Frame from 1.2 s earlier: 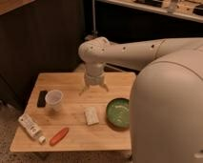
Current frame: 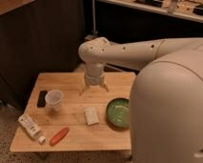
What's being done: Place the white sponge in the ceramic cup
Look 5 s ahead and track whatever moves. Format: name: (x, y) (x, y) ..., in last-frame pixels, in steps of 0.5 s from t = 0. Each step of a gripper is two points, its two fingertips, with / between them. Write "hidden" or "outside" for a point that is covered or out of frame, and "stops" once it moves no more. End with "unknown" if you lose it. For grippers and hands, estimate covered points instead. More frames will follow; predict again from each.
robot's right gripper: (104, 91)/(81, 95) (104, 91)/(81, 95) (103, 91)/(80, 95) (103, 90)/(79, 95) (102, 90)/(78, 95) (101, 90)/(78, 95) (100, 89)/(77, 95) (99, 89)/(76, 95) (98, 89)/(75, 95) (97, 88)/(74, 94) (95, 87)/(72, 94)

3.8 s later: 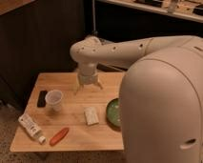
robot's right gripper: (99, 89)/(75, 95) (97, 88)/(74, 94) (96, 87)/(73, 94) (94, 87)/(71, 94) (94, 86)/(71, 93) (96, 94)/(75, 100) (100, 102)/(79, 107) (100, 107)/(80, 112) (100, 108)/(81, 112) (101, 109)/(81, 113) (98, 111)/(85, 114)

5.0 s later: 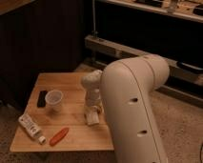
white sponge: (92, 116) hidden hidden hidden hidden hidden hidden hidden hidden hidden (69, 91)
robot's right gripper: (98, 111)/(85, 114) (94, 111)/(89, 113) (93, 108)/(88, 109) (90, 102)/(85, 104) (84, 94)/(79, 95) (78, 89)/(73, 91) (73, 88)/(67, 91) (67, 90)/(62, 93) (70, 89)/(64, 91) (68, 91)/(64, 93) (66, 87)/(65, 87)

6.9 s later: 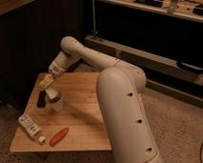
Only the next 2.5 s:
white sponge: (51, 91) (50, 93) (51, 94) stops

